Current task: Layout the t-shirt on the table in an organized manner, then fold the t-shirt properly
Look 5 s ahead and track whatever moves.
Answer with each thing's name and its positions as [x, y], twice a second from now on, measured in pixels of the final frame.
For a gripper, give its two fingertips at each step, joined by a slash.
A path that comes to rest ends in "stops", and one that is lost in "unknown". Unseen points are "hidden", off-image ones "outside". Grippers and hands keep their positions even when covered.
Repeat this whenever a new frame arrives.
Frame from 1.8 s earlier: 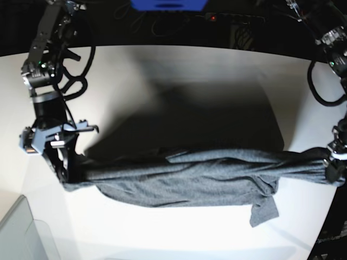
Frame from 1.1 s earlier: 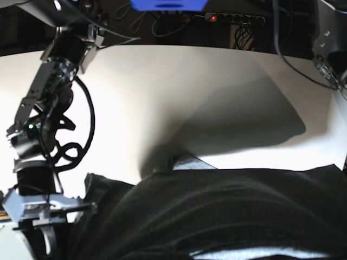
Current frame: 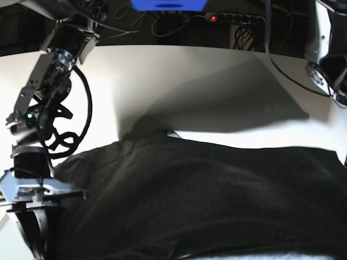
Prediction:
grey t-shirt: [198, 203] [190, 200] [185, 200] [182, 196] [182, 185] [182, 185] [182, 185] [182, 185] [186, 188] [185, 173] [185, 173]
robot's left gripper: outside [344, 251]/[343, 252] [306, 245]/[305, 246] [304, 228]/[291, 241] [304, 199]/[290, 210] [315, 144]/[301, 154] [325, 132]/[313, 143] [325, 132]/[313, 143] [330, 131]/[318, 142] outside/[337, 139] [314, 146]/[301, 157]
robot's right gripper: outside outside [78, 258]/[76, 257] [80, 250]/[67, 245] [104, 185]/[88, 185] [146, 128]/[130, 130] [159, 138]/[144, 139] [157, 131]/[156, 131] [160, 158]/[158, 159] [160, 200]/[159, 200] [163, 126]/[162, 126]

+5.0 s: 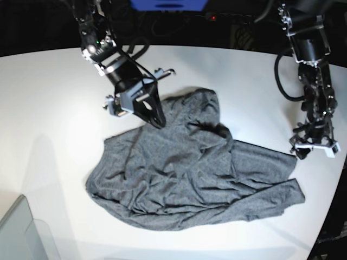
grey t-shirt: [185, 173] [185, 173] [183, 172] [179, 172] stops
robot's left gripper: [314, 146]/[301, 157] [293, 162]/[279, 172] [291, 199]/[290, 199] outside [234, 232]/[210, 234] [260, 182]/[240, 192] [249, 182]/[227, 185] [258, 175]/[236, 179] [293, 140]/[275, 151] [299, 148]/[280, 162] [263, 175]/[243, 185]
robot's right gripper: [163, 126]/[162, 126] [164, 85]/[154, 89] [190, 81]/[180, 87] [190, 79]/[180, 85] [190, 72]/[180, 78] [189, 74]/[179, 80] [186, 71]/[176, 77] [184, 68]/[174, 74] [184, 70]/[174, 76] [185, 69]/[175, 75] [184, 64]/[174, 70]

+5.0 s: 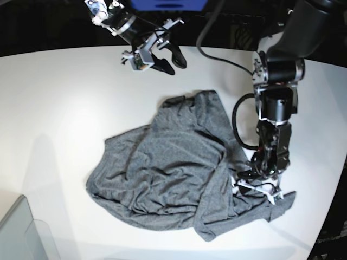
grey t-shirt: [179, 171] [182, 170] [184, 169] [187, 163] [188, 162] [188, 162] [188, 162] [188, 162] [188, 162] [191, 161] [201, 153]
robot's left gripper: [263, 175]/[243, 185] [261, 175]/[253, 177] [268, 162]/[267, 162] [304, 98]/[303, 98] [304, 107]/[300, 110] [312, 146]/[299, 158] [217, 207]/[198, 209] [218, 195]/[199, 195] [215, 184]/[205, 184] [216, 188]/[215, 189] [240, 166]/[238, 166]
robot's right gripper: [184, 64]/[174, 70] [185, 60]/[175, 65] [180, 57]/[170, 63] [182, 60]/[172, 66] [181, 61]/[171, 68] [181, 63]/[171, 70] [184, 65]/[174, 71] [177, 57]/[167, 63] [175, 56]/[165, 63] [168, 57]/[158, 62] [168, 68]/[158, 74]

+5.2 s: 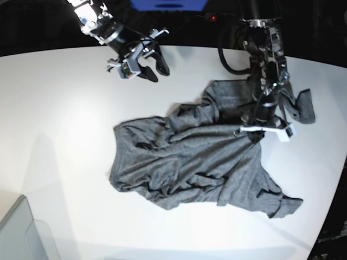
grey t-shirt: [206, 149] [208, 145] [208, 145] [208, 145] [208, 144] [208, 144] [209, 143] [210, 143] [213, 142] [220, 140] [221, 139]
robot's left gripper: [254, 142]/[252, 143] [272, 143]/[261, 153] [241, 189]/[227, 195] [237, 182]/[222, 185] [233, 179]/[224, 182] [239, 170]/[223, 174] [240, 169]/[225, 172] [233, 171]/[232, 171] [298, 176]/[297, 176] [336, 105]/[336, 105] [336, 96]/[335, 101]
robot's right gripper: [168, 71]/[158, 77] [168, 74]/[158, 80] [168, 70]/[158, 76] [168, 72]/[158, 78] [168, 75]/[158, 81] [168, 77]/[158, 83] [168, 77]/[158, 83] [168, 77]/[158, 83] [168, 77]/[158, 83] [168, 84]/[158, 90] [133, 119]/[111, 124]

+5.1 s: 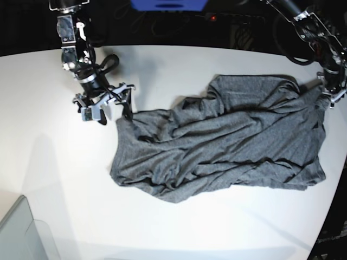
grey t-shirt: [221, 139] [221, 139] [219, 137] [205, 132] [195, 128] [190, 128] [187, 127] stops
robot's left gripper: [336, 97]/[335, 102] [336, 98]/[335, 104] [337, 103]/[336, 109] [339, 124]/[338, 130] [312, 140]/[311, 146] [296, 160]/[292, 164] [304, 150]/[289, 158] [288, 156]/[275, 152] [301, 163]/[277, 155] [302, 174]/[277, 167] [300, 175]/[276, 165]
robot's right gripper: [130, 119]/[109, 122] [129, 128]/[108, 130] [127, 123]/[125, 123] [83, 124]/[81, 123] [59, 113]/[58, 112] [61, 115]/[49, 112] [67, 112]/[51, 109] [67, 113]/[51, 109] [67, 113]/[51, 109] [67, 114]/[51, 110] [66, 118]/[51, 114]

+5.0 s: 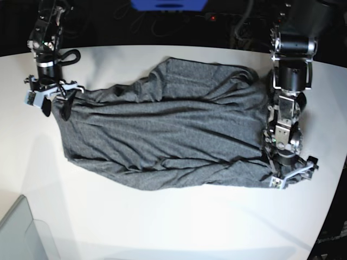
grey t-shirt: [187, 127] [187, 127] [187, 127] [189, 129] [188, 131] [187, 133] [188, 133] [194, 133] [203, 132] [206, 129] [208, 128]
robot's left gripper: [300, 175]/[276, 165] [300, 177]/[276, 167] [279, 175]/[270, 171] [282, 187]/[282, 187] [260, 242]/[259, 242] [263, 238]/[237, 233] [272, 189]/[254, 189] [280, 156]/[263, 156] [310, 128]/[294, 130] [305, 146]/[287, 149] [299, 139]/[283, 141]
robot's right gripper: [66, 118]/[51, 114] [66, 117]/[50, 113] [67, 115]/[52, 111] [67, 115]/[52, 111] [67, 113]/[52, 109] [68, 110]/[52, 106] [67, 115]/[51, 111] [91, 128]/[73, 127] [118, 115]/[102, 114] [126, 87]/[108, 89] [114, 136]/[91, 140]

